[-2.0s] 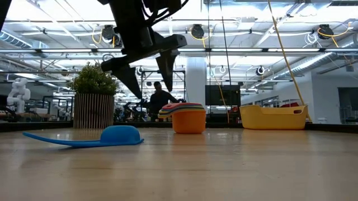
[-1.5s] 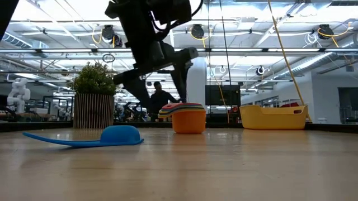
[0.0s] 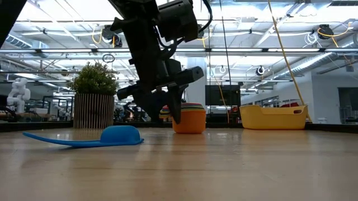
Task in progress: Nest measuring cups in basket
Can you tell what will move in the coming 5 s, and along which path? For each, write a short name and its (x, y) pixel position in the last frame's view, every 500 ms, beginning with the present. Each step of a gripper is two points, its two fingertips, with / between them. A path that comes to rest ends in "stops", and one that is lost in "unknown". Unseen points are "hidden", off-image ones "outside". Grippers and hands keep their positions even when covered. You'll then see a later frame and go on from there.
blue measuring cup: (101, 137) (101, 137) (101, 137) (101, 137) (101, 137) (101, 137) (101, 137) (101, 137) (109, 137) (115, 137) (132, 135)
robot's left gripper: (163, 124)/(179, 122) (165, 124)/(176, 122) (161, 122)/(181, 119) (126, 101)/(154, 92) (88, 56)/(81, 28) (80, 67)/(19, 55) (90, 122)/(26, 144) (92, 126)/(35, 151) (98, 121)/(49, 149) (99, 119)/(54, 146) (82, 135)/(68, 142)

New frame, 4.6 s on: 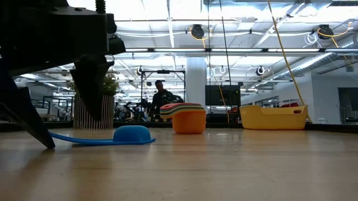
blue measuring cup: (115, 137) (136, 135) (152, 129) (172, 109) (192, 88) (220, 30) hidden hidden hidden hidden hidden
robot's left gripper: (99, 121)/(56, 146) (84, 136)/(77, 139) (107, 120)/(106, 121) (116, 107)/(116, 107) (142, 84)/(142, 84) (203, 10)/(204, 10) outside outside outside outside outside

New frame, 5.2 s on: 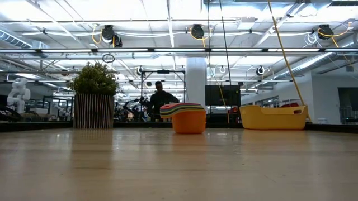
blue measuring cup: hidden hidden hidden hidden hidden hidden hidden hidden hidden (173, 73) (175, 86)
robot's left gripper: outside outside outside outside outside outside outside outside outside outside (97, 4)/outside
robot's right gripper: outside outside outside outside outside outside outside outside (187, 46)/(187, 46) (189, 63)/(189, 63) (190, 79)/(190, 79)

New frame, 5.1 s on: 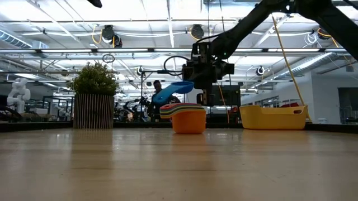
blue measuring cup: (175, 90) (178, 90) (181, 91) (186, 98) (185, 100) (181, 102) (180, 105) stops
robot's left gripper: (99, 5)/outside (102, 6)/outside (102, 6)/outside (102, 6)/outside (102, 6)/outside (103, 6)/outside (114, 10)/outside (118, 21)/outside (144, 55)/(166, 40) (163, 90)/(187, 84) (156, 109)/(181, 111)
robot's right gripper: (191, 80)/(191, 80) (196, 82)/(196, 82) (196, 82)/(196, 82) (198, 85)/(199, 86) (197, 93)/(197, 94) (192, 94)/(192, 94) (192, 97)/(192, 98) (195, 95)/(197, 104) (212, 61)/(214, 72) (224, 30)/(225, 40) (226, 27)/(227, 38)

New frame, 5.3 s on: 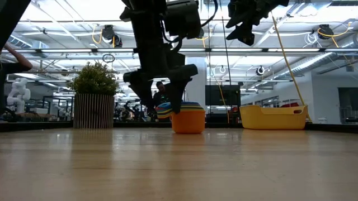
robot's left gripper: (152, 110)/(177, 113) (156, 113)/(172, 114) (160, 114)/(167, 115) (149, 113)/(166, 115) (132, 96)/(158, 92) (134, 73)/(156, 65) (145, 78)/(156, 63) (134, 120)/(154, 96) (144, 134)/(163, 105) (151, 125)/(165, 97) (151, 123)/(163, 95)
robot's right gripper: (227, 27)/(228, 38) (227, 28)/(228, 38) (227, 28)/(228, 38) (228, 28)/(229, 39) (233, 41)/(237, 52) (220, 42)/(226, 59) (217, 40)/(225, 57) (214, 40)/(223, 57) (210, 38)/(218, 56) (216, 39)/(224, 57) (216, 37)/(223, 56)

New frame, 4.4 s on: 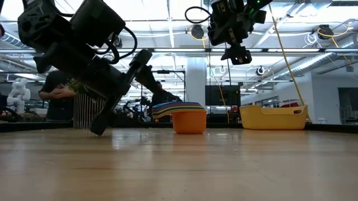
blue measuring cup: (178, 107) (178, 107) (180, 106) (183, 106) (183, 104) (183, 104) (185, 102) (188, 100) (191, 97) (198, 86) (202, 61)
orange and multicoloured measuring cup stack: (185, 117) (185, 117) (187, 116) (190, 116) (190, 114) (191, 114) (191, 113) (192, 112) (193, 110) (200, 99) (205, 74)
robot's left gripper: (150, 127)/(165, 99) (151, 122)/(164, 95) (171, 128)/(180, 100) (174, 128)/(183, 100) (173, 125)/(179, 106) (172, 120)/(176, 108) (173, 115)/(176, 105) (179, 104)/(181, 97) (183, 97)/(185, 89) (191, 87)/(193, 79) (195, 61)/(196, 54)
robot's right gripper: (215, 39)/(222, 57) (216, 37)/(223, 56) (216, 37)/(223, 55) (217, 35)/(223, 54) (217, 33)/(223, 53) (217, 33)/(223, 53) (219, 33)/(225, 53) (220, 34)/(224, 53) (225, 30)/(229, 49) (233, 24)/(237, 42) (234, 23)/(241, 40)

